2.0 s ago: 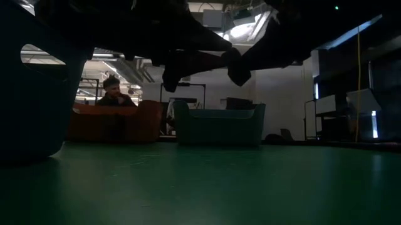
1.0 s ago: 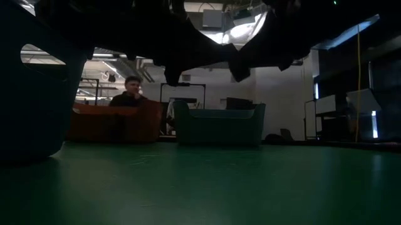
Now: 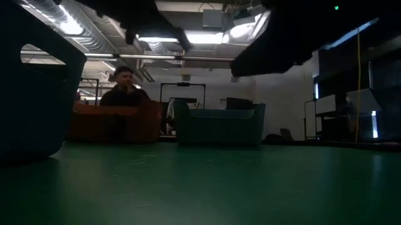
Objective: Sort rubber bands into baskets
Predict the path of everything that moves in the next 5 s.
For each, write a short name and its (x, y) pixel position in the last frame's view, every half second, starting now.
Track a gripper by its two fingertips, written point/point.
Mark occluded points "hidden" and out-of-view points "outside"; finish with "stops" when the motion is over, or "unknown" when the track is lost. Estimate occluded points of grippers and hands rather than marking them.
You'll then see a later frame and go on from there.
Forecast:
brown rubber band: (184, 40) (132, 61) (122, 74) (115, 89) (100, 111) hidden hidden hidden hidden (122, 104) hidden
robot's left gripper: (178, 36)/(179, 35) (131, 57)/(131, 57) (119, 72)/(124, 73) (113, 87)/(118, 86) (98, 111)/(106, 110) (96, 123)/(105, 121) (103, 123)/(112, 121) (106, 124)/(114, 121) (120, 114)/(121, 114) (130, 90)/(130, 90) (114, 80)/(114, 80)

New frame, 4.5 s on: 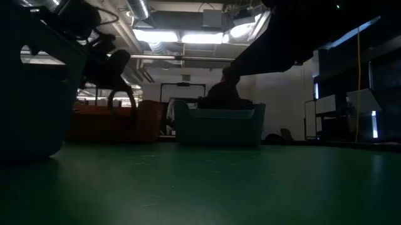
long dark rubber band: hidden hidden hidden hidden hidden hidden hidden hidden hidden (348, 121) (326, 120)
robot's left gripper: (130, 90)/(130, 90) (114, 80)/(114, 80) (111, 90)/(116, 91) (123, 65)/(126, 61) (163, 43)/(163, 35) (205, 45)/(205, 35) (265, 51)/(269, 41) (274, 69)/(279, 61) (281, 68)/(287, 60) (290, 74)/(299, 63) (278, 88)/(290, 77)
robot's right gripper: (234, 59)/(235, 67) (235, 60)/(236, 68) (235, 60)/(236, 68) (235, 60)/(236, 68) (240, 29)/(235, 43) (381, 26)/(339, 46) outside outside outside (314, 94)/(314, 94) (288, 78)/(287, 78)

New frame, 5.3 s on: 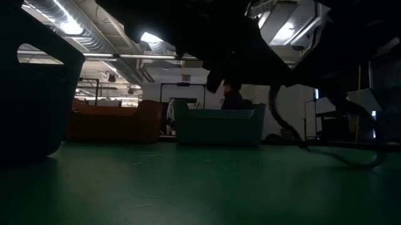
long dark rubber band: (325, 120) (306, 117) (294, 114) (231, 81) (167, 49) (135, 55) hidden hidden hidden hidden hidden
robot's left gripper: (284, 82)/(289, 76) (285, 81)/(285, 81) (269, 84)/(270, 84) (229, 63)/(229, 63) (167, 39)/(167, 39) (134, 52)/(134, 52) (121, 77)/(125, 79) (131, 75)/(135, 75) (159, 42)/(161, 37) (200, 30)/(201, 20) (241, 49)/(246, 35)
robot's right gripper: (283, 74)/(283, 74) (283, 77)/(282, 77) (284, 64)/(279, 71) (306, 50)/(294, 62) (301, 84)/(292, 88) (298, 101)/(291, 101) (296, 100)/(290, 101) (285, 110)/(280, 109) (310, 115)/(295, 113) outside/(378, 94) outside

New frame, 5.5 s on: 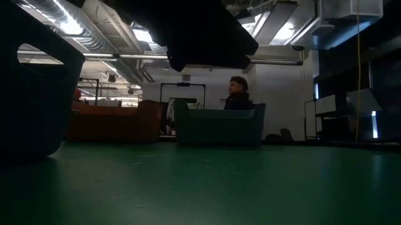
short dark rubber band: hidden (390, 147) (325, 125) (275, 99) (251, 83) (211, 72) (172, 60) (139, 65) (125, 84) hidden hidden
robot's left gripper: (248, 62)/(254, 50) (249, 67)/(254, 59) (246, 80)/(251, 78) (249, 109)/(255, 109) (255, 102)/(259, 103) (233, 87)/(233, 87) (175, 56)/(175, 56) (129, 58)/(129, 58) (115, 89)/(117, 90) (121, 83)/(126, 81) (156, 56)/(158, 49)
robot's right gripper: outside outside (309, 106)/(309, 106) (265, 78)/(265, 78) (256, 69)/(256, 69) (258, 58)/(258, 60) (284, 75)/(278, 78) (288, 94)/(284, 94) (285, 94)/(283, 94) (298, 95)/(292, 96) outside

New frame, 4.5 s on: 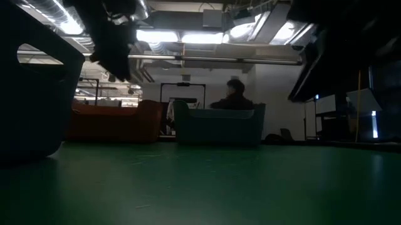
gray rubber band: hidden hidden hidden hidden hidden hidden hidden (253, 51) (242, 76) hidden hidden
robot's left gripper: (124, 81)/(129, 80) (157, 55)/(159, 48) (167, 71)/(168, 64) (174, 84)/(174, 78) (173, 73)/(171, 66) (160, 42)/(157, 33) (144, 55)/(141, 49) (148, 70)/(146, 63) (152, 70)/(152, 63) (155, 79)/(155, 74) (155, 80)/(154, 75)
robot's right gripper: (303, 92)/(295, 94) outside outside outside outside outside (310, 33)/(310, 33) (255, 35)/(255, 34) (241, 59)/(241, 59) (239, 75)/(241, 74) (247, 77)/(253, 78)

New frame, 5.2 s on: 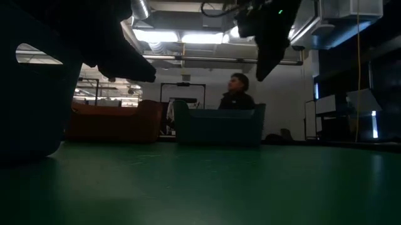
robot's right gripper: (258, 71)/(261, 76) (368, 79)/(350, 89) outside outside outside outside (259, 60)/(260, 60) (226, 58)/(226, 58) (227, 85)/(227, 85) (224, 95)/(229, 94) (223, 76)/(229, 76)

